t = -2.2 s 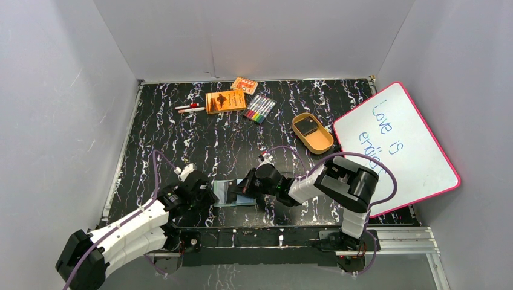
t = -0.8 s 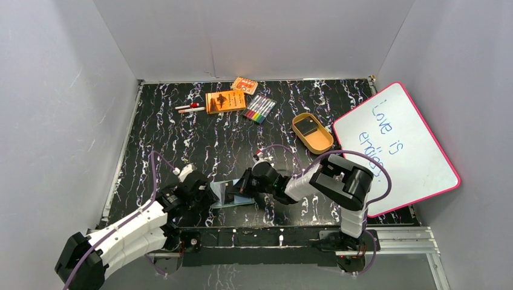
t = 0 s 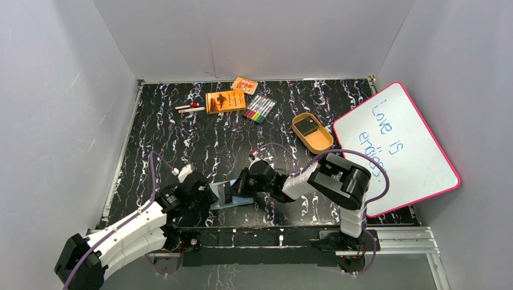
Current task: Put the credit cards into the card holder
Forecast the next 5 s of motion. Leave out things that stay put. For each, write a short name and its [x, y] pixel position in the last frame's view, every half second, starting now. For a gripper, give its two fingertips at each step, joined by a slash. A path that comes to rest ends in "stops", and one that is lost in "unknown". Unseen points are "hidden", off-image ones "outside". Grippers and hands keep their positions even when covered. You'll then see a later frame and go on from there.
light green card holder: [232, 194] [234, 195] [234, 195] [233, 195] [233, 194] [239, 192] [245, 189] stops
black credit card: [229, 192] [230, 194] [229, 194] [228, 195] [229, 194] [235, 191] [241, 188] stops
robot's left gripper: [209, 203]/[217, 198] [209, 202]/[216, 197] [208, 200]/[215, 195] [212, 197]/[215, 194] [206, 194]/[212, 189] [210, 197]/[213, 194] [212, 196]/[215, 194] [213, 195]/[217, 191] [214, 194]/[220, 190] [219, 192]/[223, 189] [221, 190]/[225, 188]
robot's right gripper: [227, 192]/[227, 192] [225, 192]/[232, 194] [224, 194]/[231, 195] [221, 195]/[228, 194] [221, 194]/[229, 193] [224, 194]/[234, 193] [228, 190]/[245, 188] [233, 184]/[251, 180] [238, 178]/[255, 174] [253, 178]/[255, 178] [254, 181]/[254, 181]

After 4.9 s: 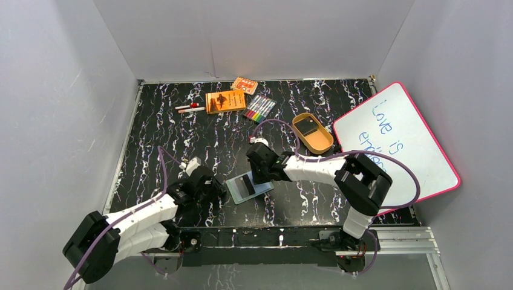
robot's left gripper: [221, 191]/[225, 188] [224, 189]/[227, 187] [224, 189]/[227, 187] [224, 189]/[227, 187] [224, 189]/[227, 187] [223, 190]/[226, 188] [222, 180]/[231, 176] [241, 188]/[248, 186] [230, 180]/[245, 176] [217, 180]/[237, 174] [217, 181]/[237, 174]
robot's right gripper: [254, 181]/[254, 181] [251, 183]/[251, 183] [251, 181]/[251, 181] [248, 184]/[248, 184] [245, 187]/[245, 187] [244, 186]/[245, 186] [261, 181]/[266, 181] [267, 170]/[274, 170] [301, 130]/[311, 138] [308, 121]/[316, 134] [308, 125]/[314, 137]

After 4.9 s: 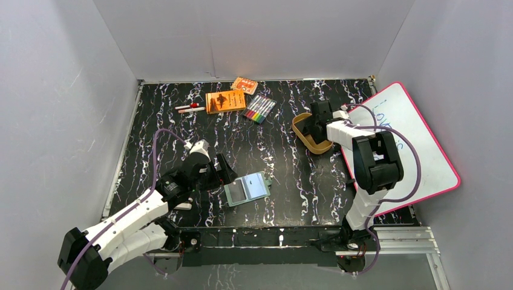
black credit card: [306, 126] [306, 126] [306, 126] [306, 126] [306, 125] [309, 115] [313, 99] [278, 160] [269, 177] [270, 181] [268, 185]
robot's left gripper: [217, 181]/[237, 174] [217, 181]/[237, 174] [218, 181]/[237, 174] [218, 181]/[237, 175] [219, 181]/[237, 174] [219, 181]/[237, 174] [214, 176]/[233, 168] [212, 182]/[231, 174] [219, 188]/[236, 181] [219, 190]/[236, 183] [218, 194]/[235, 187]
robot's right gripper: [308, 125]/[315, 137] [307, 126]/[312, 133] [309, 129]/[312, 133] [311, 129]/[312, 131] [312, 127]/[312, 127] [312, 123]/[312, 123] [307, 96]/[307, 96] [276, 160]/[276, 160] [272, 174]/[272, 174] [273, 178]/[273, 178] [271, 181]/[271, 181]

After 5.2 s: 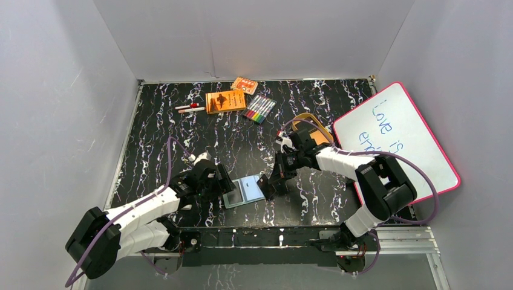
black credit card: [266, 187] [262, 189] [261, 189] [261, 189] [261, 189] [261, 189] [261, 189] [261, 189] [261, 189] [260, 192] [254, 197]
robot's left gripper: [218, 194]/[235, 187] [219, 193]/[235, 186] [229, 184]/[239, 181] [246, 187]/[248, 186] [244, 184]/[246, 184] [248, 181]/[249, 181] [248, 190]/[249, 190] [247, 184]/[248, 184] [246, 177]/[247, 177] [236, 155]/[238, 154] [233, 187]/[246, 184]
robot's right gripper: [269, 182]/[269, 182] [263, 183]/[263, 183] [262, 184]/[262, 184] [262, 185]/[262, 185] [261, 184]/[261, 184] [261, 184]/[261, 184] [261, 184]/[261, 184] [261, 184]/[261, 184] [261, 184]/[261, 184] [260, 185]/[260, 185] [253, 188]/[253, 188]

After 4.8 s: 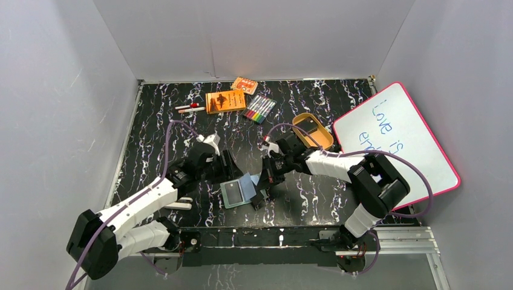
black credit card: [256, 196] [249, 198] [251, 189] [256, 188] [264, 191] [266, 188] [268, 183] [269, 179] [268, 184] [269, 188] [269, 189]
robot's left gripper: [230, 177]/[243, 173] [237, 188]/[246, 185] [236, 188]/[239, 187] [237, 187]/[238, 186] [245, 184]/[247, 184] [246, 182]/[252, 181] [247, 181]/[252, 181] [240, 182]/[245, 181] stops
robot's right gripper: [257, 188]/[257, 188] [249, 189]/[249, 189] [255, 184]/[255, 184] [259, 183]/[259, 183] [268, 188]/[268, 188] [268, 189]/[268, 189] [268, 188]/[268, 188] [273, 175]/[273, 175] [270, 181]/[270, 181] [272, 183]/[272, 183] [273, 184]/[273, 184]

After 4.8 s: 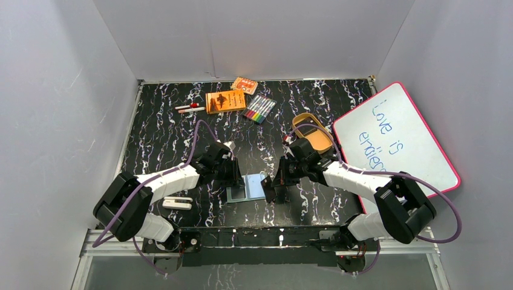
robot's left gripper: [240, 185]/[245, 184] [240, 185]/[245, 184] [240, 185]/[245, 184] [240, 186]/[245, 185] [239, 185]/[250, 183] [244, 181]/[255, 179] [245, 182]/[255, 180] [245, 182]/[255, 180] [245, 182]/[256, 180] [249, 180]/[255, 179] [251, 179]/[252, 179]
robot's right gripper: [272, 185]/[272, 185] [273, 184]/[273, 184] [274, 185]/[274, 185] [270, 184]/[270, 184] [267, 183]/[267, 183] [265, 183]/[265, 183] stops

